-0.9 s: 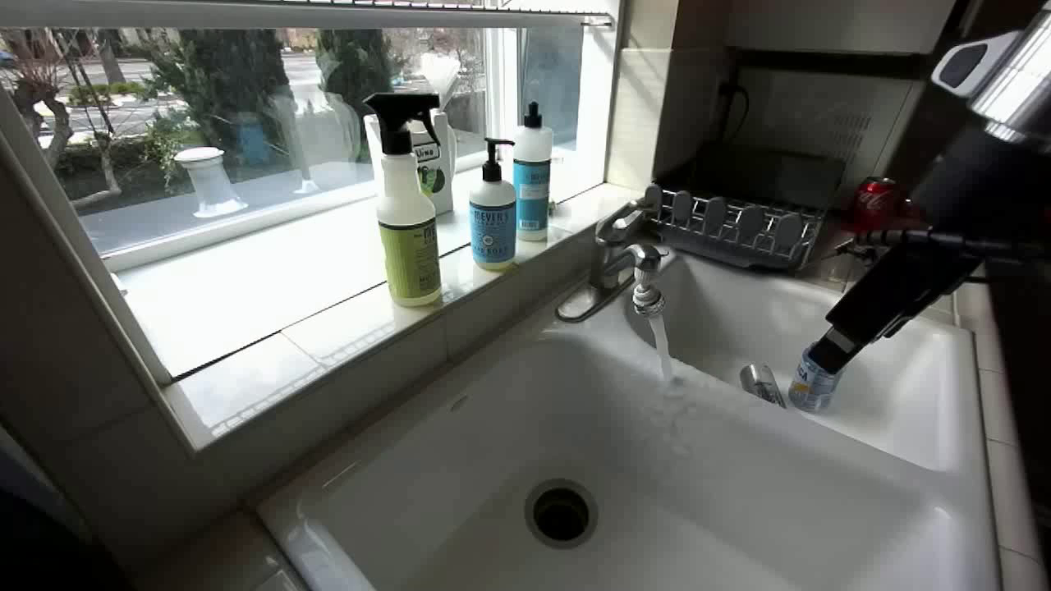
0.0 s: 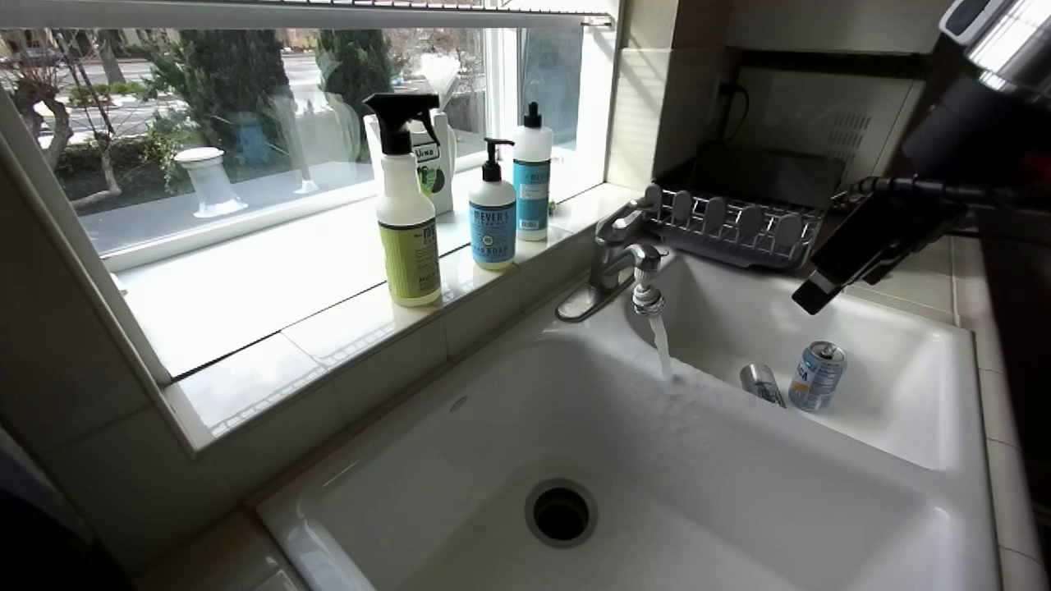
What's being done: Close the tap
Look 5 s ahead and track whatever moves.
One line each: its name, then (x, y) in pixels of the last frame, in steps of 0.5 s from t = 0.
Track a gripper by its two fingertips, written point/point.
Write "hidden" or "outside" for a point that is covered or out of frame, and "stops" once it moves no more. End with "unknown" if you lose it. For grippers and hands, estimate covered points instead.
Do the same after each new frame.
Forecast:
black robot gripper: (803, 307)/(816, 304) (773, 240)/(790, 240) (744, 172)/(764, 176) (725, 155)/(768, 150) (703, 140)/(767, 130) (670, 146)/(731, 142) (644, 153)/(698, 155) (637, 165)/(674, 169) (634, 175)/(653, 178) (635, 183)/(642, 183) (634, 194)/(641, 195)

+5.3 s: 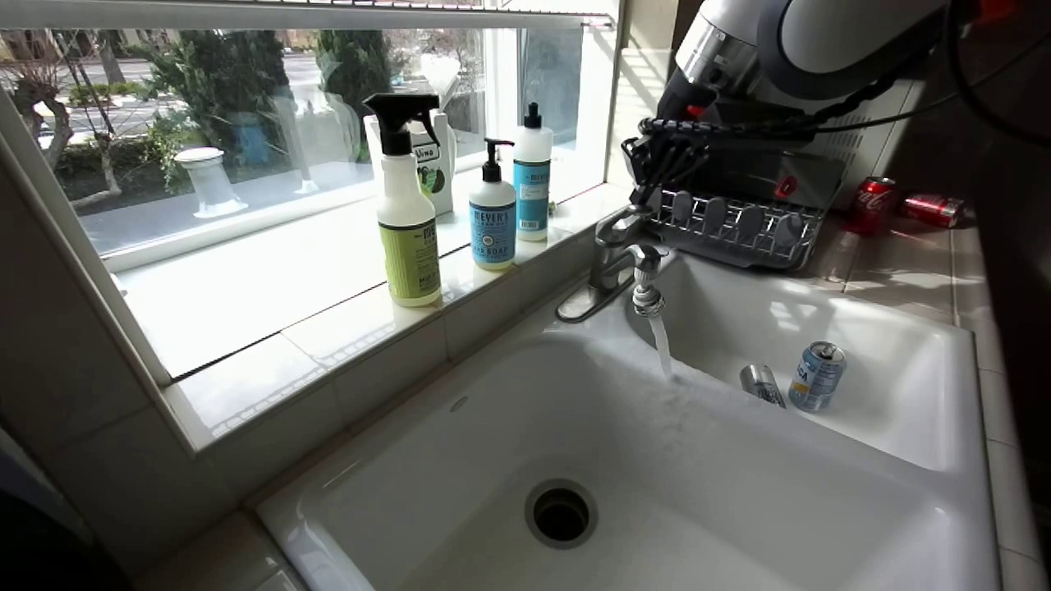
black robot gripper: (634, 202)/(640, 204) (634, 209)/(641, 210) (636, 212)/(642, 213) (641, 224)/(648, 226) (642, 227)/(649, 228) (641, 227)/(647, 228) (639, 222)/(646, 224) (639, 198)/(645, 199) (657, 193)/(664, 195) (691, 204)/(700, 205) (777, 243)/(785, 245)

